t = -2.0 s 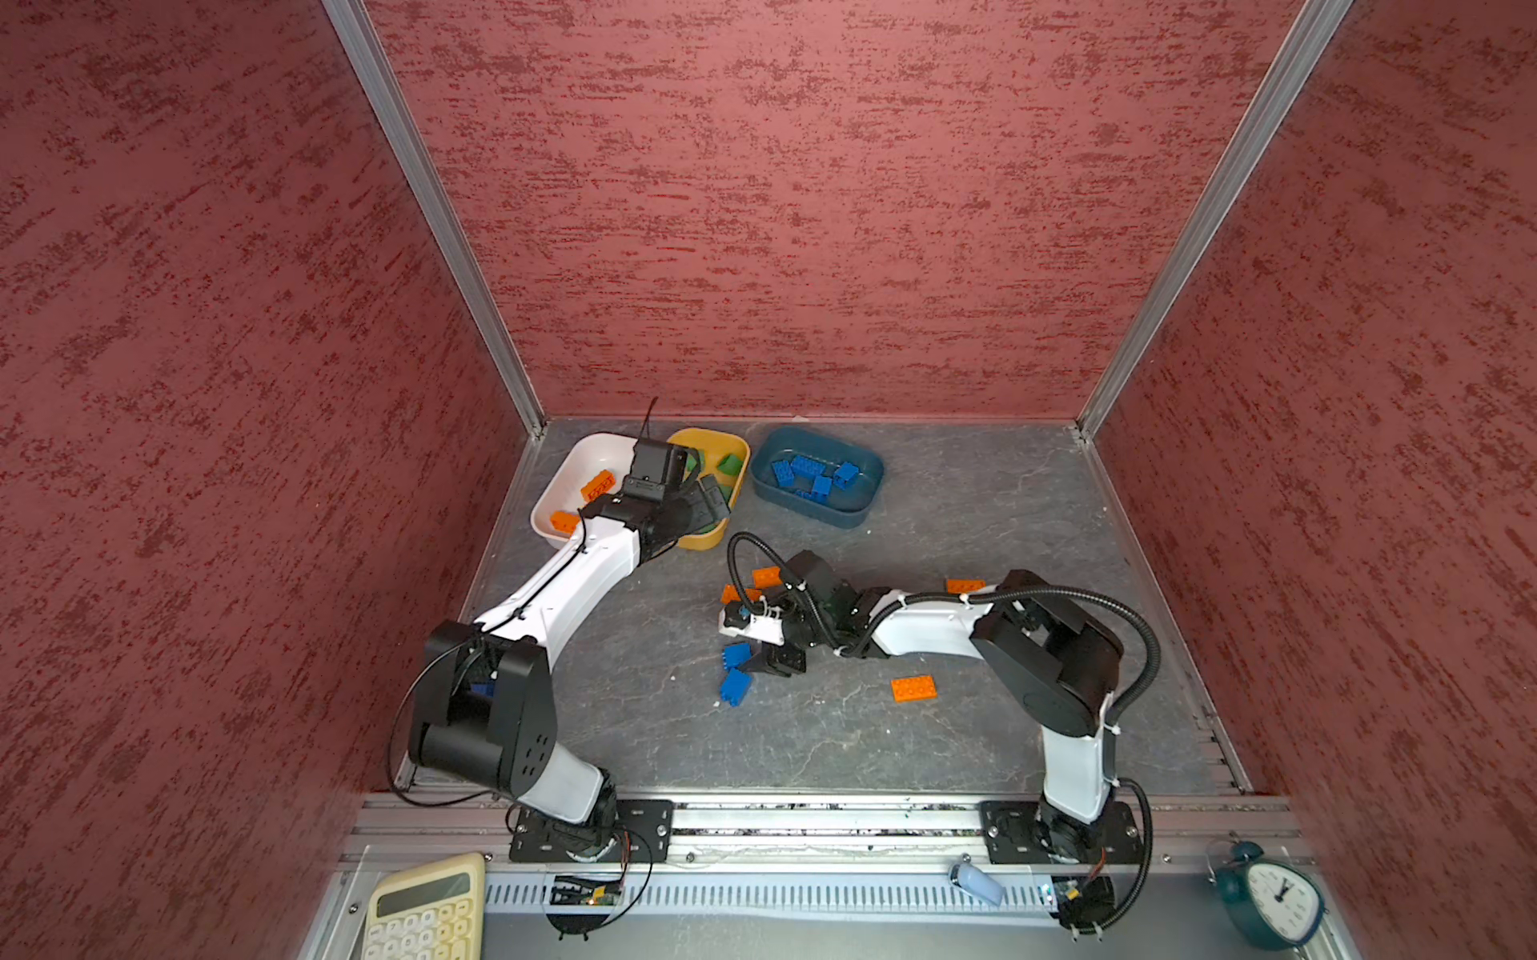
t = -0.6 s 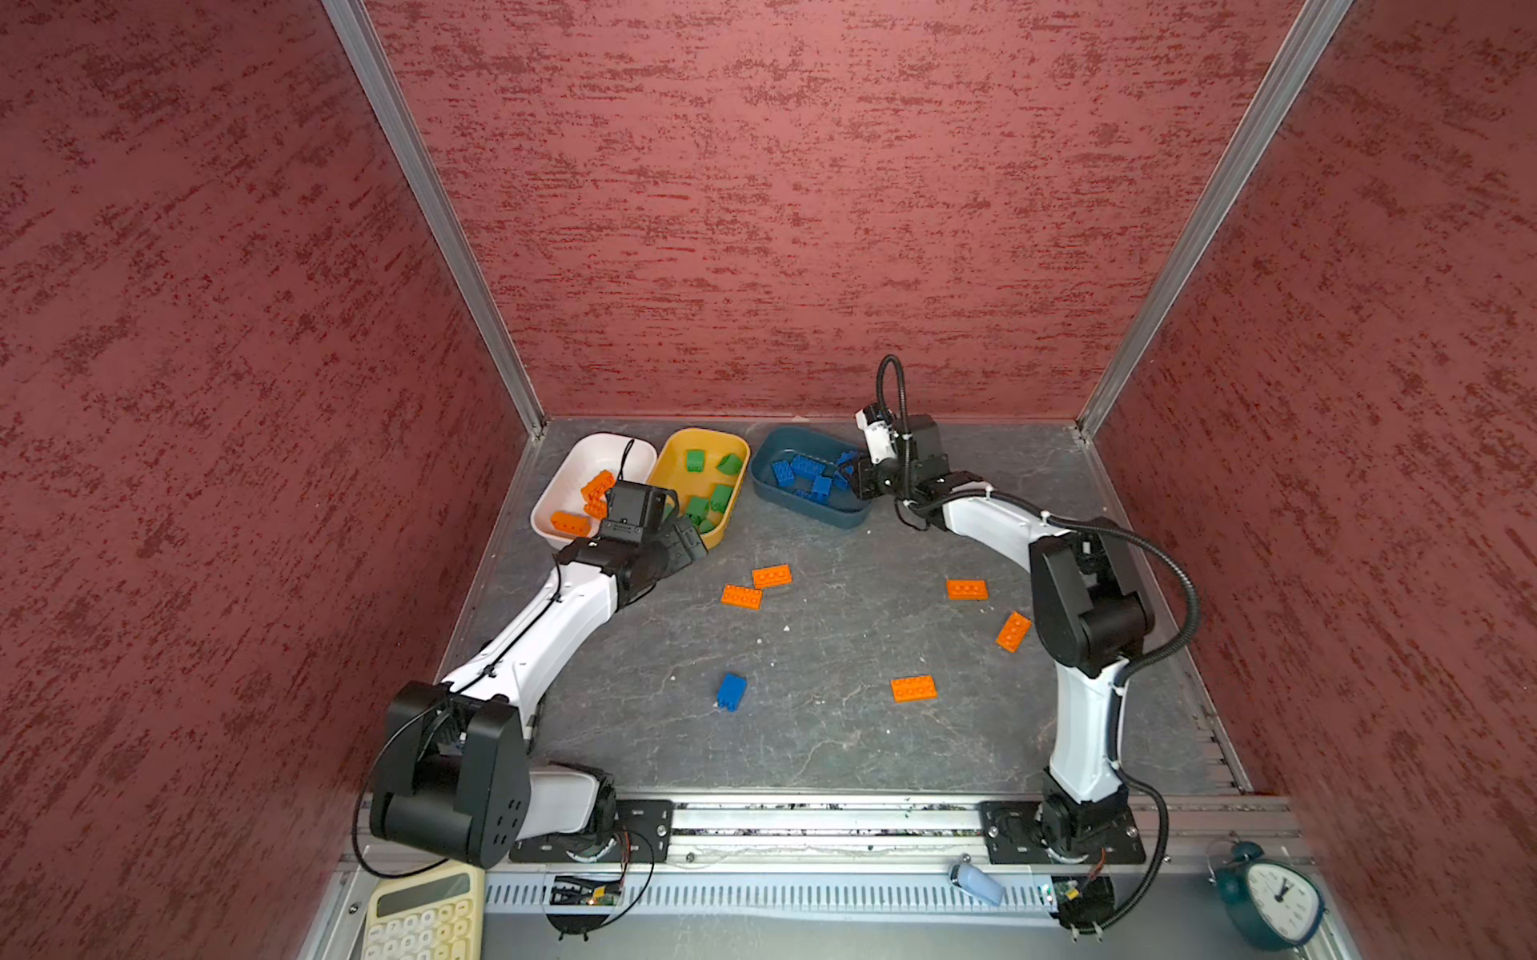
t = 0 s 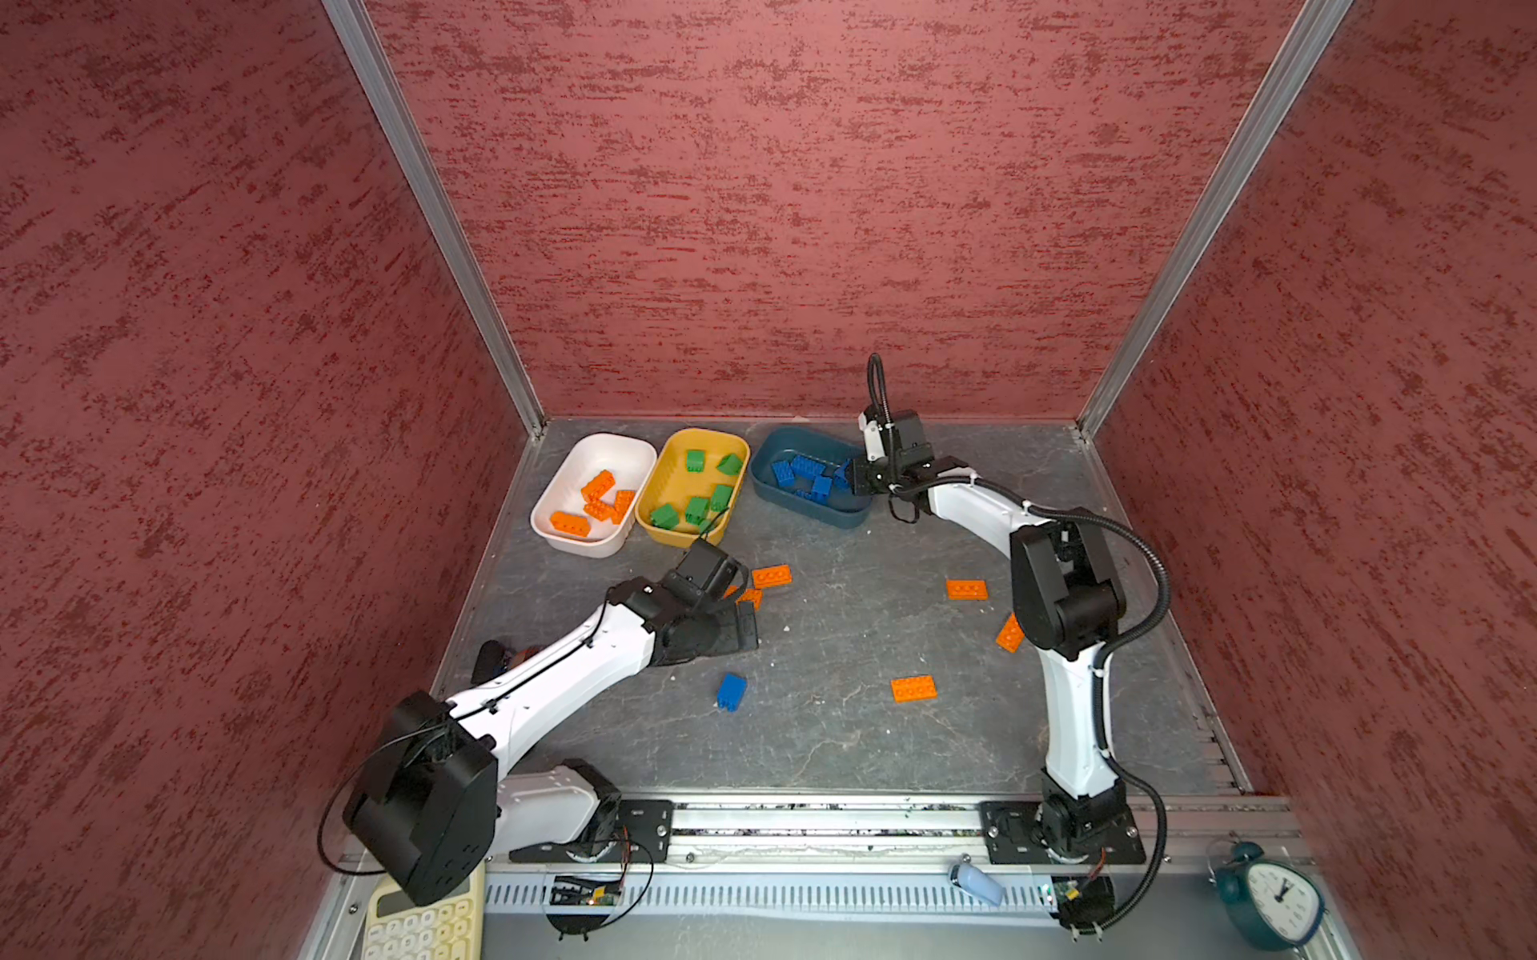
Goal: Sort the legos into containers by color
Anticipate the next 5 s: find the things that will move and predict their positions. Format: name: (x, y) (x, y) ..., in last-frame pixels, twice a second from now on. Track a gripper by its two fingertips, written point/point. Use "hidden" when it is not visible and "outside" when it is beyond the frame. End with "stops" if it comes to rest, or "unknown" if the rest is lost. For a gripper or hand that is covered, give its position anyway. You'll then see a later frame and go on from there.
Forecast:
blue lego brick: (730, 691) (730, 691) hidden hidden hidden hidden hidden hidden hidden (804, 456) (804, 456)
orange lego brick: (913, 689) (913, 689) (913, 689) (913, 689) (913, 689) (913, 689) (913, 689) (913, 689) hidden hidden (837, 598)
robot's left gripper: (692, 644)/(751, 634) (715, 692)/(757, 695) (738, 679)/(757, 682) (804, 568)/(822, 568) (808, 466)/(824, 462) (794, 446)/(809, 440) (797, 457)/(836, 437) (800, 459)/(839, 435) (792, 468)/(830, 444) (777, 484)/(820, 465) (780, 559)/(821, 556)
robot's right gripper: (848, 470)/(865, 469) (842, 465)/(881, 465) (892, 466)/(944, 473) (917, 498)/(971, 507) (925, 525)/(980, 536) (914, 567)/(967, 576) (908, 629)/(958, 641) (891, 689)/(945, 693) (893, 701)/(936, 697) (879, 667)/(915, 658) (822, 612)/(851, 590)

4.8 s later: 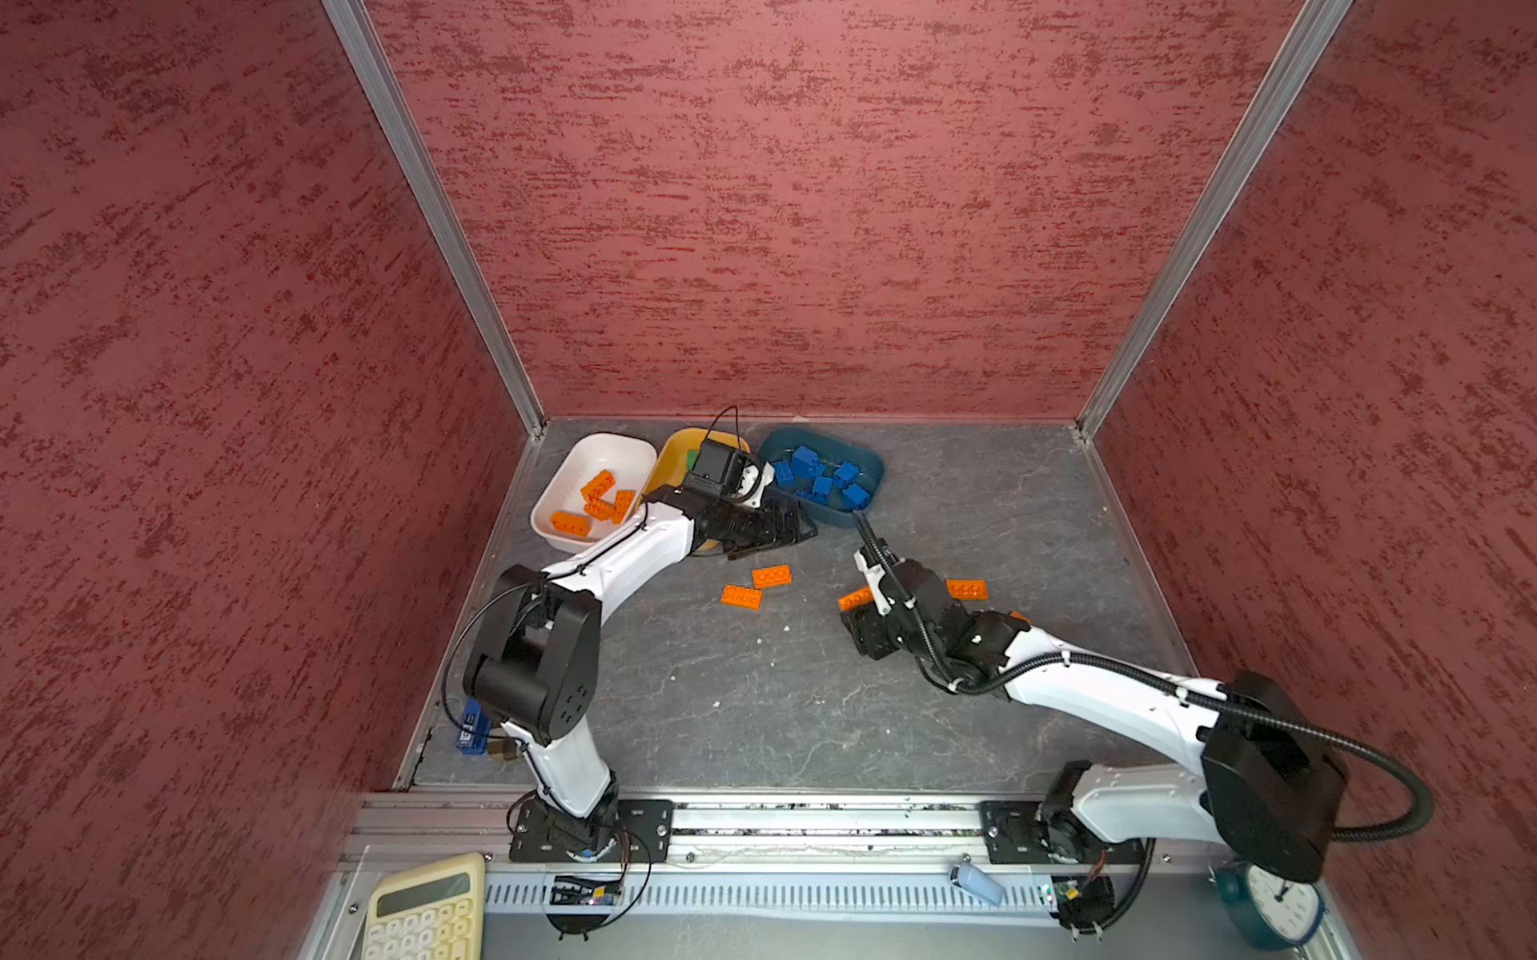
orange lego brick: (855, 600) (809, 595) hidden hidden hidden (622, 475) (634, 463) stops
robot's left gripper: (771, 543)/(816, 532) (786, 576)/(818, 579) (798, 585)/(804, 586) (731, 536)/(738, 535) (608, 484)/(613, 479) (600, 475)/(632, 445) (702, 559)/(757, 558) (714, 589)/(761, 595) (724, 595)/(758, 601) (680, 558)/(715, 554) (585, 500)/(613, 479)
robot's right gripper: (842, 619)/(875, 603) (800, 613)/(824, 584) (783, 608)/(803, 576) (778, 591)/(819, 552) (815, 562)/(869, 541) (853, 562)/(911, 550) (861, 558)/(920, 548) (860, 558)/(920, 547) (815, 589)/(861, 558) (811, 590)/(858, 558) (818, 575)/(868, 548)

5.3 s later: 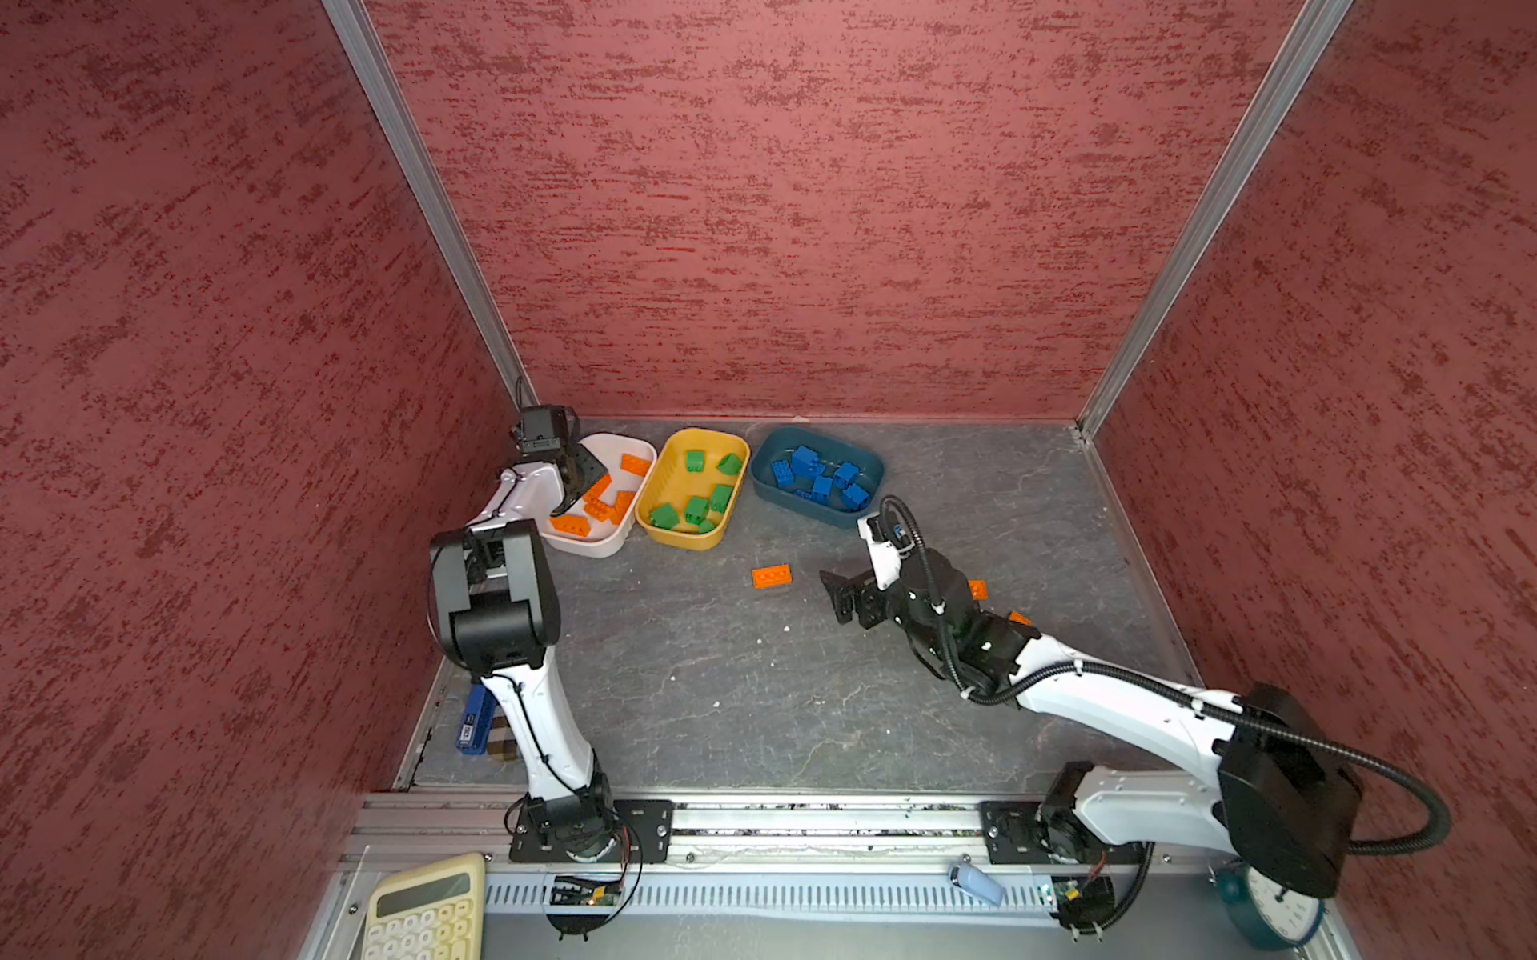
orange lego brick: (771, 576) (771, 576) (771, 576) (771, 576) (771, 579) (771, 587) (768, 593) hidden (615, 475) (617, 482) hidden
robot's left gripper: (567, 491)/(591, 468) (576, 491)/(611, 459) (692, 473)/(747, 458) (759, 552)/(812, 544) (750, 575)/(800, 570) (752, 583)/(789, 579) (732, 572)/(768, 566) (613, 506)/(647, 488) (580, 472)/(614, 452) (589, 473)/(636, 448) (594, 473)/(643, 445)
robot's right gripper: (822, 574)/(874, 548) (830, 565)/(884, 544) (857, 551)/(915, 549) (865, 552)/(922, 555) (868, 553)/(926, 556) (868, 558)/(926, 561) (870, 557)/(927, 561) (876, 553)/(933, 560) (896, 546)/(951, 561) (941, 566)/(994, 586) (938, 584)/(988, 593)

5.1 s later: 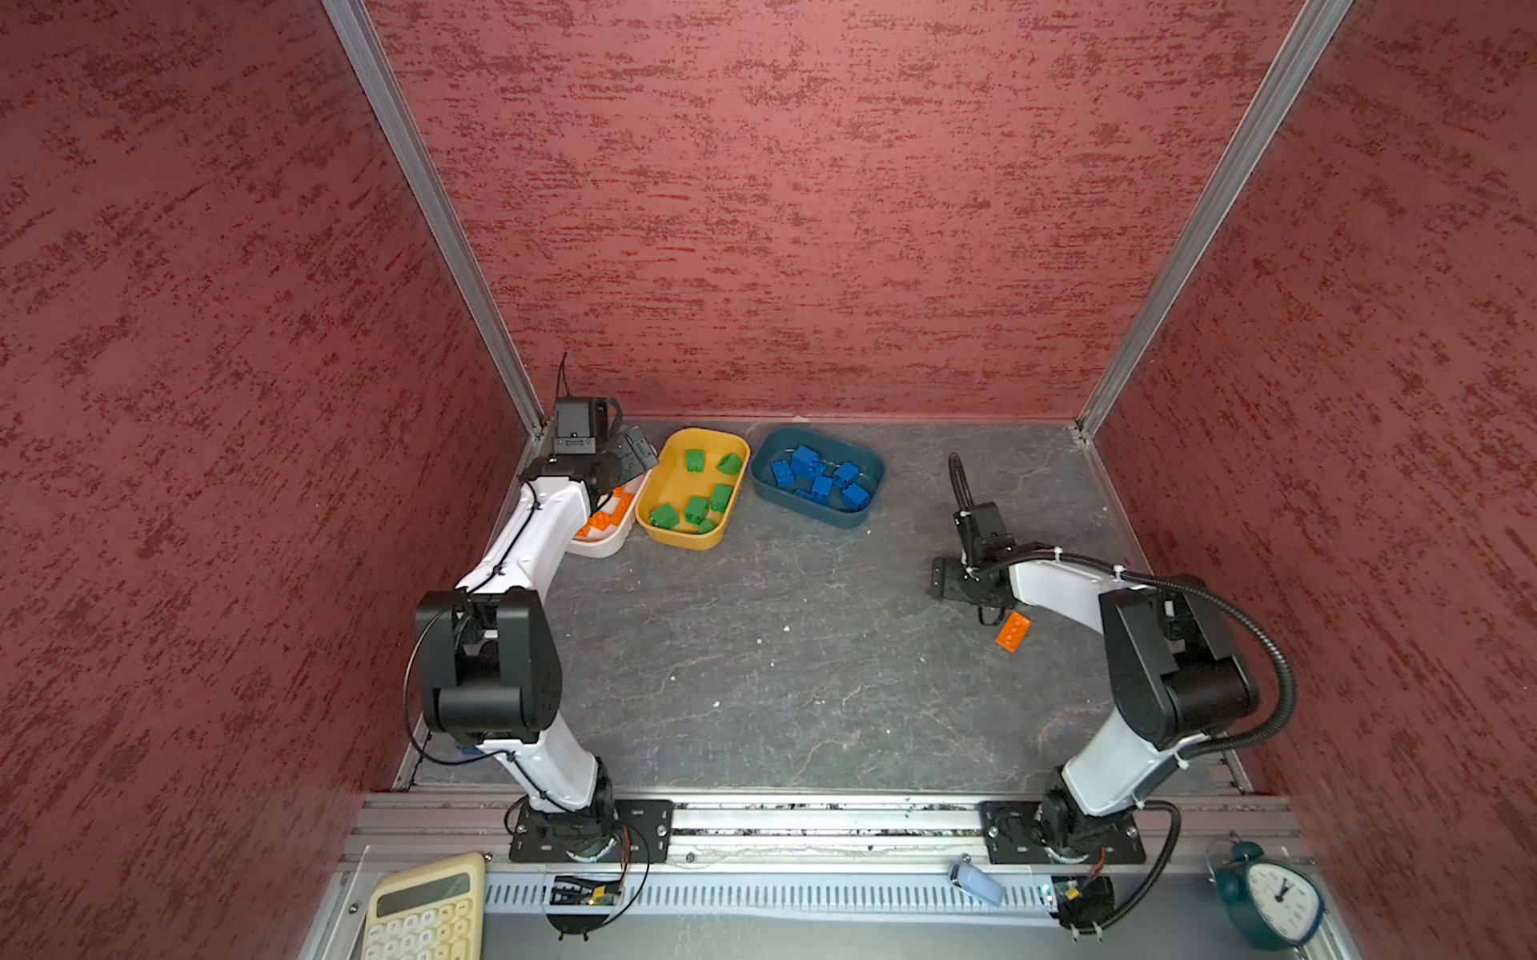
orange lego brick: hidden hidden (905, 562) (874, 553) (844, 550) (820, 551) (730, 509) (653, 497) (584, 490) (586, 485) hidden
robot's left gripper: (593, 477)/(643, 449) (659, 485)/(711, 461) (727, 501)/(775, 483) (801, 514)/(846, 510) (826, 539)/(851, 540) (835, 550)/(841, 551) (734, 495)/(741, 494) (604, 458)/(610, 454) (575, 482)/(612, 456) (578, 477)/(624, 448) (580, 479)/(627, 449)
robot's right gripper: (937, 585)/(984, 591) (943, 586)/(978, 589) (908, 564)/(939, 564) (854, 557)/(878, 536) (823, 566)/(842, 536) (812, 571)/(838, 531) (871, 550)/(921, 534) (963, 561)/(1019, 584) (1003, 599)/(1045, 629) (990, 621)/(1025, 642) (990, 628)/(1008, 637)

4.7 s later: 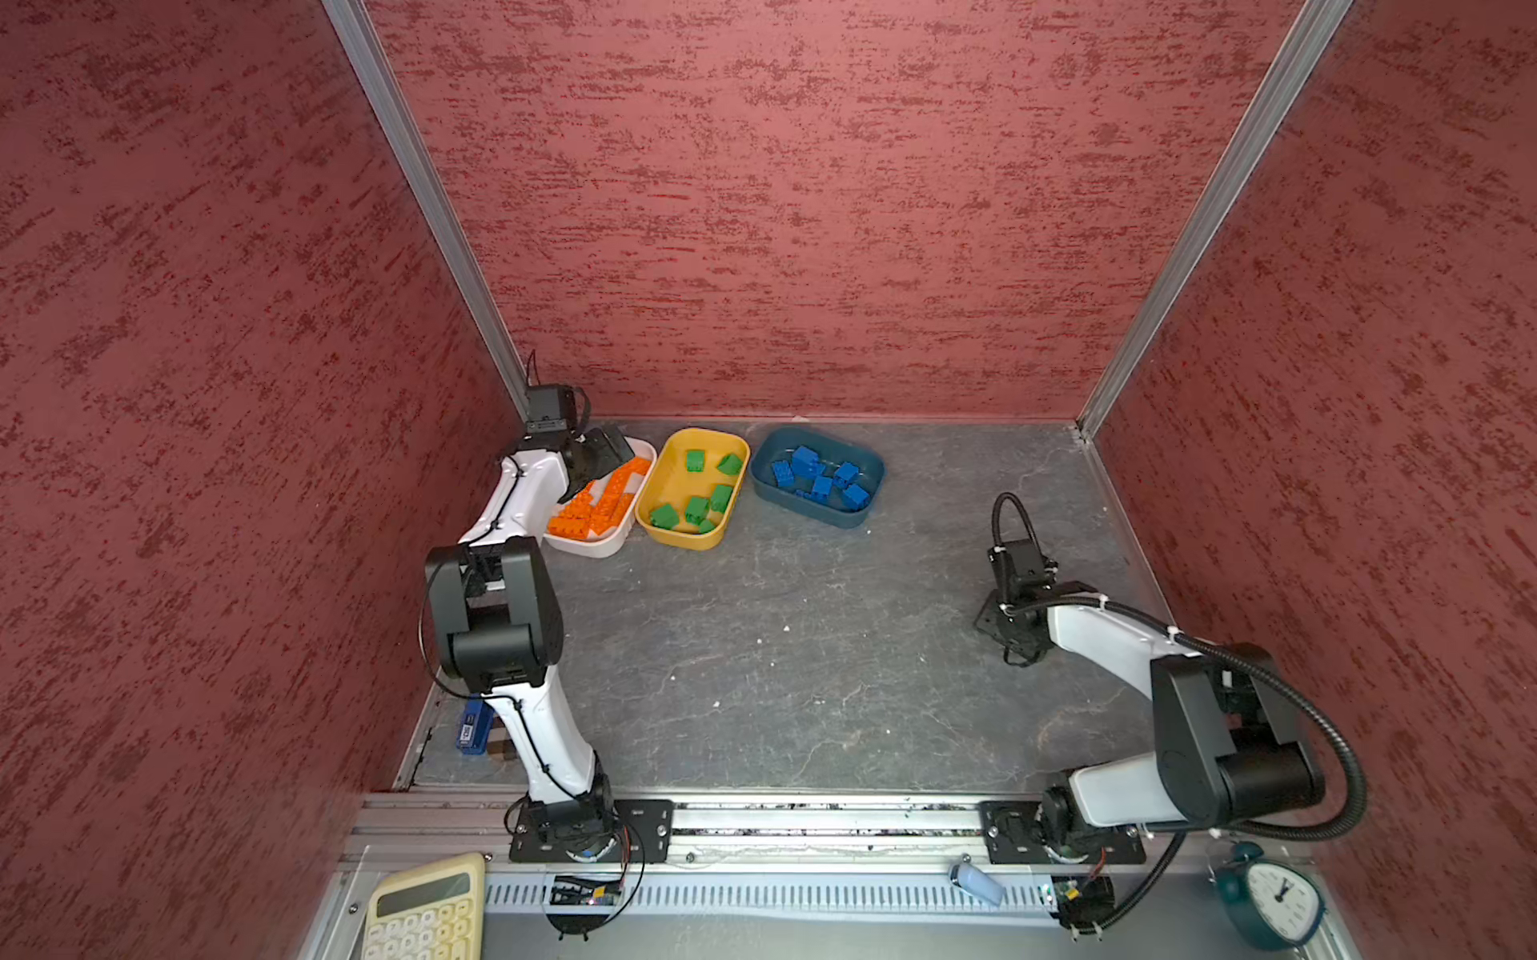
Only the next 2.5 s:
orange lego brick: hidden (990, 634) (910, 538) (861, 530) (760, 519) (584, 504)
robot's left gripper: (578, 479)/(624, 449) (625, 464)/(677, 443) (777, 490)/(823, 478) (850, 528)/(866, 524) (707, 474)/(713, 472) (559, 496)/(602, 462)
robot's right gripper: (988, 623)/(1019, 640) (977, 619)/(995, 627) (900, 547)/(914, 546) (846, 544)/(857, 536) (875, 527)/(924, 509) (1039, 554)/(1099, 577)

